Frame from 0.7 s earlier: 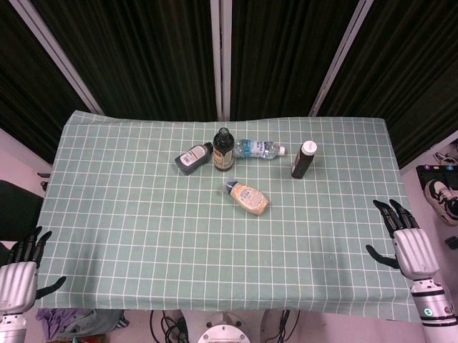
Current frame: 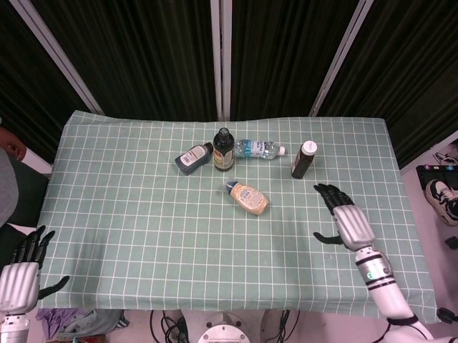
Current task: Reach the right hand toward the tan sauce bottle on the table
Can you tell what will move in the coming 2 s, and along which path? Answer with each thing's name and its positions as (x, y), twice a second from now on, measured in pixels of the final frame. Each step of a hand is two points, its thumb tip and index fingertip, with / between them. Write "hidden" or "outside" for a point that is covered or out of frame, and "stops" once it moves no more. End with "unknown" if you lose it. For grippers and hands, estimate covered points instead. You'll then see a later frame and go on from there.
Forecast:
tan sauce bottle with blue cap: (248, 198) (248, 198) (240, 202) (220, 219) (205, 235)
left robot hand: (68, 277)/(54, 232) (61, 285)/(44, 241) (57, 289)/(40, 244) stops
right robot hand: (314, 234)/(314, 186) (243, 219)/(240, 176) (232, 215)/(226, 179) (213, 228)/(199, 198) (199, 247)/(180, 216)

